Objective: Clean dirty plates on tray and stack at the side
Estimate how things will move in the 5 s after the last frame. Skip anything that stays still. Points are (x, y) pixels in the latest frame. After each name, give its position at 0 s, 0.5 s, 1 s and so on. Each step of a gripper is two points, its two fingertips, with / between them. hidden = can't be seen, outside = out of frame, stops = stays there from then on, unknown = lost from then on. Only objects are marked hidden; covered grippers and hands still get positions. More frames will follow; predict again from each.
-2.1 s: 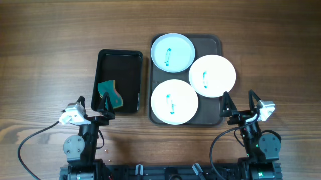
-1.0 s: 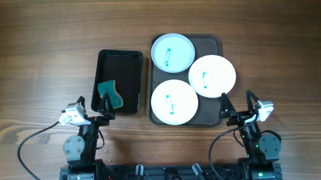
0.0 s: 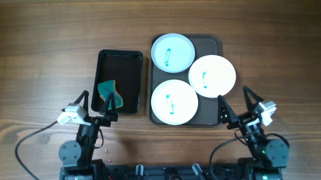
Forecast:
green and yellow sponge: (111, 94) (111, 94) (111, 94) (111, 94) (114, 95) (117, 97) (118, 98) (119, 98) (121, 91) (125, 85) (142, 85)
robot's left gripper: (87, 91)/(110, 92) (90, 80)/(112, 74) (97, 93)/(118, 82) (102, 98)/(117, 88) (111, 98)/(115, 96) (117, 90)/(124, 88) (118, 91)/(127, 88) (122, 93)/(122, 93) (120, 87)/(120, 87) (127, 79)/(128, 79) (134, 78)/(134, 78)
robot's right gripper: (220, 96)/(243, 87) (220, 81)/(245, 76) (208, 75)/(223, 76) (210, 79)/(220, 80) (210, 85)/(219, 87) (210, 86)/(219, 87) (212, 92)/(223, 95) (204, 97)/(216, 100) (198, 98)/(208, 100) (193, 100)/(198, 100) (195, 98)/(195, 98)

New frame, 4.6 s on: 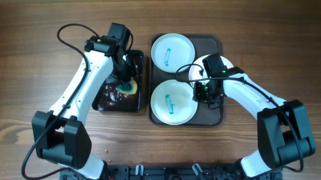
green and yellow sponge: (126, 85) (146, 85) (164, 86) (171, 91) (177, 91) (170, 94) (161, 96) (175, 91) (184, 95) (168, 99) (150, 86)
white plate: (174, 102) (174, 98) (174, 94) (174, 94) (175, 92) (174, 94) (173, 94) (177, 91) (178, 91) (174, 93) (174, 93)
pale pink plate: (212, 76) (214, 74) (215, 72) (215, 72) (217, 71) (217, 71) (217, 71) (219, 70) stops
robot's left gripper: (128, 80)/(129, 79) (140, 75)/(140, 75) (168, 85)/(168, 85) (161, 90)/(161, 90) (180, 88)/(180, 88) (179, 100)/(179, 100) (160, 93)/(160, 93) (181, 90)/(181, 90) (189, 96)/(189, 96) (169, 99)/(169, 99) (153, 85)/(153, 85)

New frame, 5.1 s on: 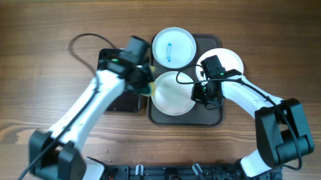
green and yellow sponge: (146, 82) (116, 94) (118, 90) stops
white plate: (174, 93) (179, 96) (169, 78) (144, 70) (116, 64) (116, 59) (118, 55) (116, 51) (115, 49) (115, 47) (117, 44)
robot's left gripper: (146, 81)/(146, 81) (115, 91)/(115, 91) (101, 94)/(117, 83) (91, 89)/(113, 75) (87, 90)/(109, 78) stops
robot's right gripper: (195, 100)/(195, 100) (201, 101)/(202, 101) (197, 75)/(198, 75) (154, 68)/(154, 68) (138, 55)/(138, 55) (141, 50)/(141, 50) (143, 48)/(143, 48) (138, 42)/(139, 42) (139, 42)/(139, 42) (139, 41)/(139, 41) (137, 37)/(138, 36)

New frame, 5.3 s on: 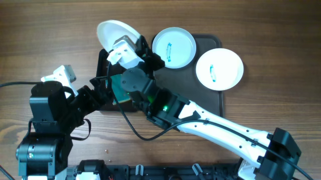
white plate: (120, 40) (164, 38) (208, 35) (231, 50) (254, 66) (272, 78) stops
pale pink plate: (220, 69) (220, 69) (220, 69) (220, 69) (220, 69) (220, 69) (220, 69) (219, 69) (216, 70) (215, 73) (215, 74)
robot's right gripper: (143, 38)/(143, 38) (161, 61)/(161, 61) (238, 48)/(238, 49) (290, 70)/(290, 70) (289, 89)/(289, 89) (281, 80)/(287, 88) (241, 55)/(252, 58) (240, 68)/(240, 68) (240, 71)/(240, 71) (218, 76)/(230, 78) (235, 74)/(237, 75)

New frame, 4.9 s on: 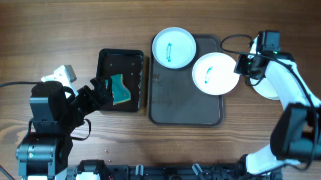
green and yellow sponge: (118, 89) (118, 89) (118, 89) (118, 89) (121, 91) (119, 92) (120, 95) (126, 89) (146, 82) (171, 86) (174, 92)
pale pink plate: (216, 73) (206, 80) (181, 96) (182, 96) (182, 96) (182, 96) (182, 96) (182, 96) stops
robot's left gripper: (87, 91)/(109, 78) (87, 91)/(109, 78) (92, 94)/(114, 82) (109, 96)/(123, 89) (122, 93)/(123, 93) (111, 95)/(126, 89) (118, 90)/(118, 90) (122, 80)/(122, 80) (145, 77)/(145, 77) (175, 80)/(175, 80) (177, 88)/(177, 88)
robot's right gripper: (235, 70)/(243, 72) (233, 86)/(234, 86) (203, 95)/(203, 95) (204, 96)/(212, 96) (206, 94)/(214, 94) (206, 94)/(214, 94) (206, 94)/(214, 94) (201, 93)/(210, 93) (205, 96)/(205, 96) (203, 95)/(204, 95) (203, 95)/(203, 95)

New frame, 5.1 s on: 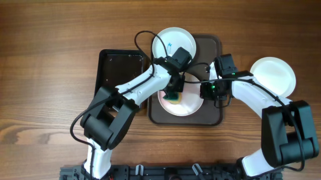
green and yellow sponge: (174, 93) (186, 93) (175, 101) (174, 97) (185, 96) (166, 91) (157, 92) (127, 89) (117, 96) stops
pale pink plate: (181, 94) (181, 93) (180, 94) (180, 92) (181, 93) (180, 93) (179, 93) (178, 92) (175, 90) (149, 83) (123, 77)
robot's left gripper: (173, 87)/(173, 87) (191, 93)/(191, 93) (176, 99)/(176, 99) (178, 90)/(178, 90) (193, 97)/(193, 97) (160, 86)/(160, 86) (162, 86)/(162, 86) (117, 83)/(117, 83) (101, 93)/(124, 86) (83, 90)/(109, 78) (72, 93)/(98, 78)
robot's right gripper: (202, 95)/(202, 95) (202, 95)/(202, 95) (201, 95)/(201, 95) (201, 95)/(201, 95) (202, 95)/(202, 95) (200, 95)/(200, 95) (200, 96)/(200, 96) (198, 98)/(198, 98) (202, 93)/(202, 93) (176, 95)/(176, 95) (144, 70)/(145, 70)

